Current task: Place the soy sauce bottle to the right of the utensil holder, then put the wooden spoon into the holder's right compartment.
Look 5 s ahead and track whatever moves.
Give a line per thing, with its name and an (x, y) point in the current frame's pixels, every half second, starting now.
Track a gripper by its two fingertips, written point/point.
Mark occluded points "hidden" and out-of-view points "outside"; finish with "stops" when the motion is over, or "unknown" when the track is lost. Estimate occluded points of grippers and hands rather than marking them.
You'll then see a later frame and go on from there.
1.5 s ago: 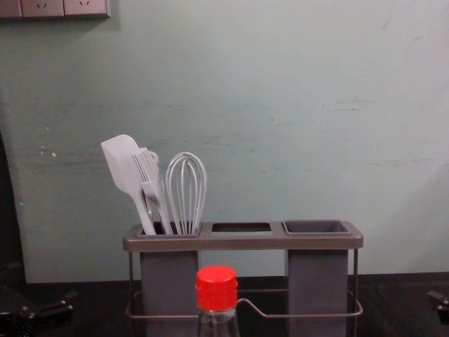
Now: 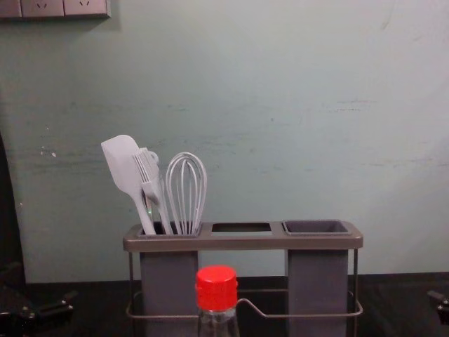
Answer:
soy sauce bottle with red cap: (217, 305) (217, 305) (217, 305) (217, 305) (217, 305) (217, 305) (217, 305) (217, 305) (217, 305) (219, 304) (224, 298)
robot's right gripper: (435, 300)/outside (444, 267)/outside outside outside (371, 264)/(401, 224) (280, 290)/(311, 253) (224, 311)/(260, 270) (195, 312)/(233, 270) (182, 322)/(222, 275) (186, 313)/(218, 278) (196, 302)/(211, 285)

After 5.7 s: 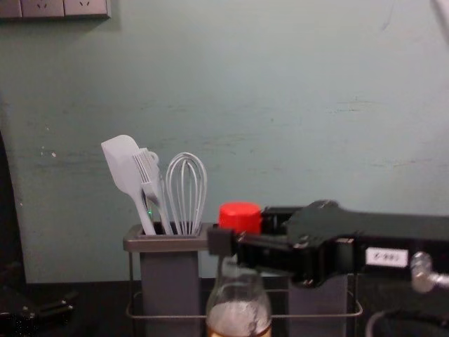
soy sauce bottle with red cap: (239, 279) (349, 274) hidden hidden hidden hidden (407, 278) (404, 280) stops
robot's right gripper: (213, 240)/(229, 225) (323, 231)/(335, 216) outside outside (423, 227)/(436, 216) (397, 224)/(411, 215) (390, 229)/(404, 219) (387, 233)/(401, 224) (387, 241)/(401, 231) (380, 244)/(406, 227) (376, 248)/(413, 224)

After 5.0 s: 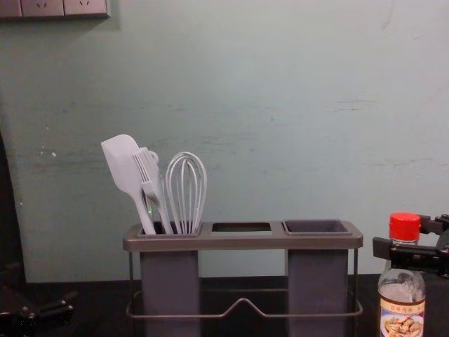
robot's right gripper: (376, 248)/(413, 224) (381, 240)/(417, 216) (385, 194)/(425, 168) (352, 175)/(386, 142) (279, 256)/(314, 218) outside/(283, 326) outside outside outside outside outside

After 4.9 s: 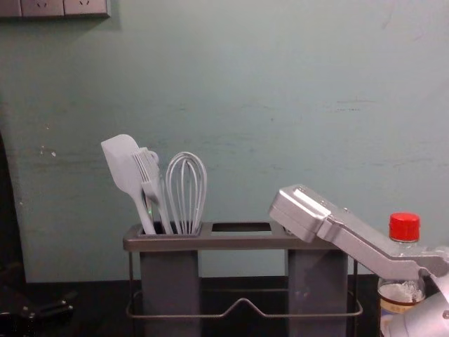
wooden spoon: hidden hidden hidden hidden hidden hidden (224, 327) (252, 280) (280, 209) (284, 153) (278, 113)
robot's right gripper: outside outside outside outside outside outside outside (213, 308)/(249, 267) (220, 181)/(258, 154) (230, 92)/(267, 76) (228, 76)/(263, 64)

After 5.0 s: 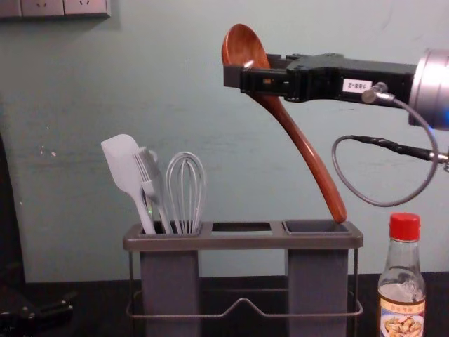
wooden spoon: (278, 113) (275, 126) (272, 139) (275, 148) (282, 155) (290, 161) (299, 172) (308, 183) (307, 191) (304, 197) (297, 203)
robot's right gripper: (228, 76)/(263, 64) (225, 88)/(258, 76) (222, 104)/(255, 92) (221, 115)/(253, 102) (232, 136)/(264, 122) (257, 137)/(290, 122) (280, 149)/(313, 132) (284, 167)/(317, 150) (284, 180)/(317, 163) (283, 192)/(316, 175) (282, 197)/(314, 180)

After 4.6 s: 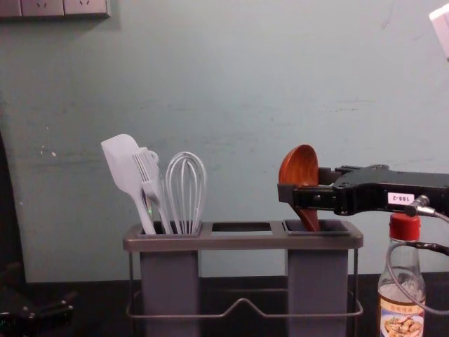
wooden spoon: (304, 199) (295, 204) (287, 209) stops
robot's right gripper: (283, 193)/(315, 177) (282, 197)/(314, 180) (280, 198)/(319, 178) (279, 195)/(318, 175) (282, 154)/(324, 135) (313, 103)/(363, 82) (419, 91)/outside outside outside outside outside

